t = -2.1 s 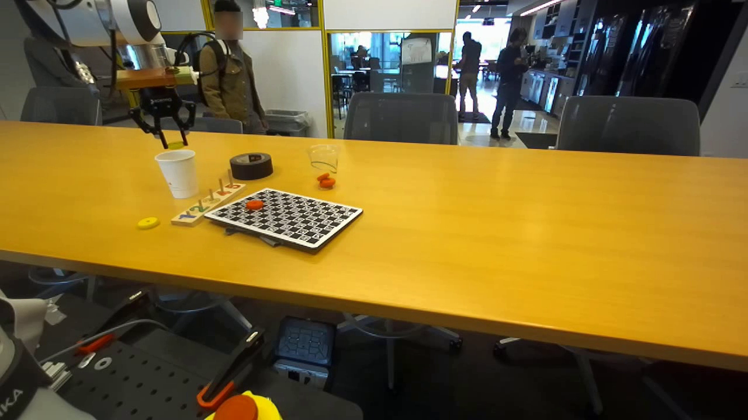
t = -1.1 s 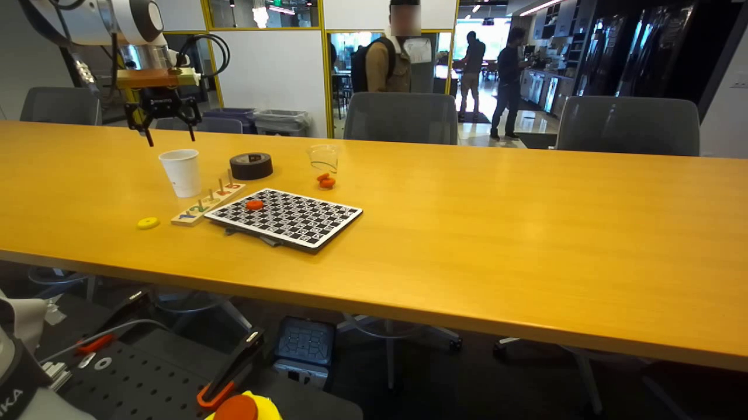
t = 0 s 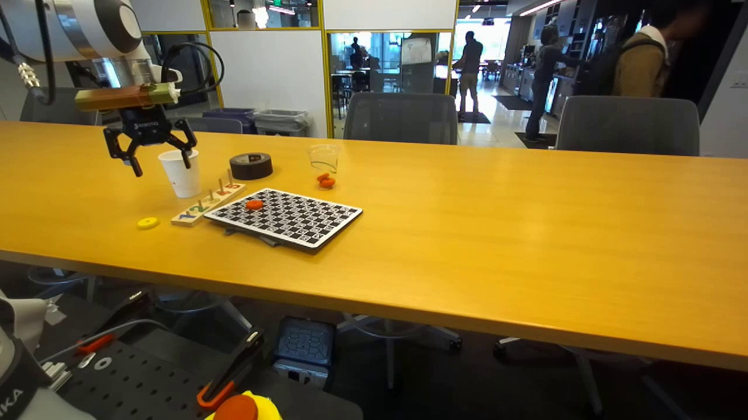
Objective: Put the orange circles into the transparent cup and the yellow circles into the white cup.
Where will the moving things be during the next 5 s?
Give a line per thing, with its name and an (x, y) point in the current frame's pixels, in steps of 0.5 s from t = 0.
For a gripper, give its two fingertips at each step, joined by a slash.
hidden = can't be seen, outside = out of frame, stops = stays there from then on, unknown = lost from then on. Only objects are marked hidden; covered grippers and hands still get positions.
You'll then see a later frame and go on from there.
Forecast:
gripper: (188, 167)/(143, 175) (173, 181)/(130, 182) (166, 193)/(133, 186) (166, 206)/(142, 195) (182, 210)/(162, 197) (189, 213)/(173, 200) (181, 216)/(169, 206) (168, 217)/(157, 206) (154, 219)/(144, 206) stops

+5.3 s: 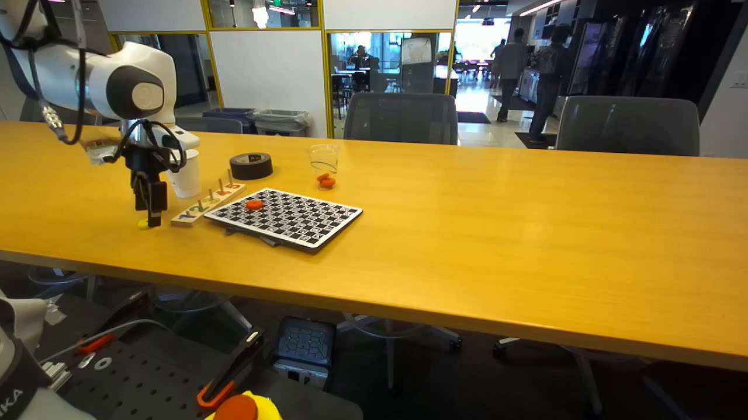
yellow disc: (147, 223) (148, 223) (148, 224) (152, 222) (165, 204) (173, 174) (173, 152) (174, 147) (173, 149) (172, 150) hidden
gripper: (155, 225)/(143, 210) (156, 227)/(143, 212) (155, 231)/(144, 219) (153, 228)/(147, 221) (174, 213)/(167, 208) (179, 172)/(170, 169) (180, 152)/(169, 150) (184, 147)/(170, 147) (184, 151)/(169, 151) (182, 150)/(166, 151) (193, 147)/(164, 150)

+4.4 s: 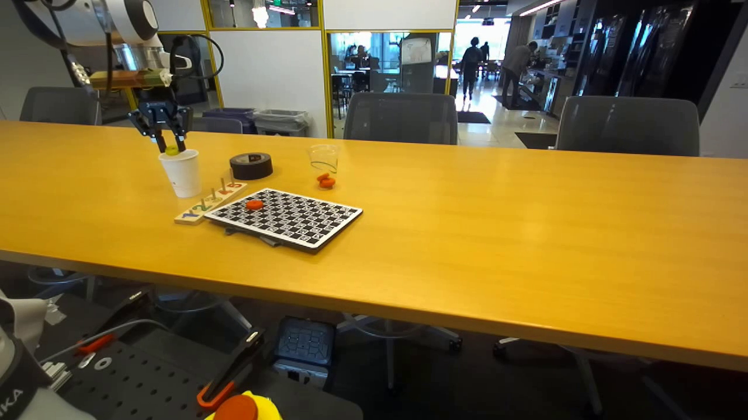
gripper: (183, 150)/(167, 151) (188, 149)/(163, 151) (223, 133)/(189, 142) (262, 143)/(230, 148) (274, 171)/(244, 170) (270, 194)/(243, 188) (262, 205)/(236, 198) (265, 204)/(240, 197) stops

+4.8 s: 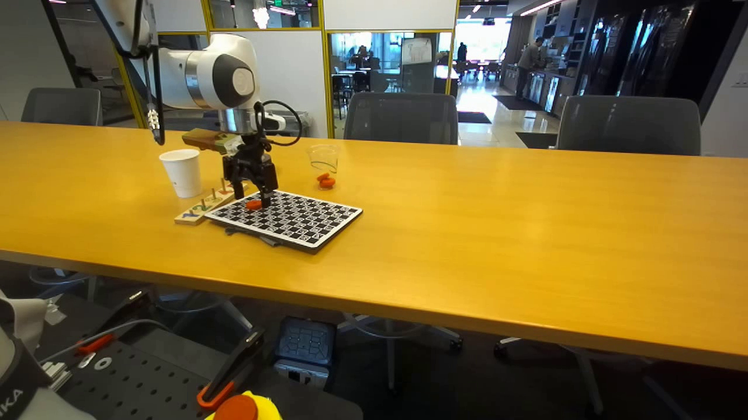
orange disc: (255, 204) (259, 202) (262, 200) (293, 164) (307, 129) (317, 127) (319, 136) (320, 143) (320, 175) stops
gripper: (266, 207)/(241, 199) (261, 209)/(246, 204) (265, 206)/(254, 203) (301, 167)/(291, 164) (314, 130)/(303, 128) (325, 129)/(314, 127) (325, 139)/(314, 137) (326, 147)/(314, 144) (336, 143)/(311, 137) (343, 113)/(312, 110) (328, 87)/(291, 86)

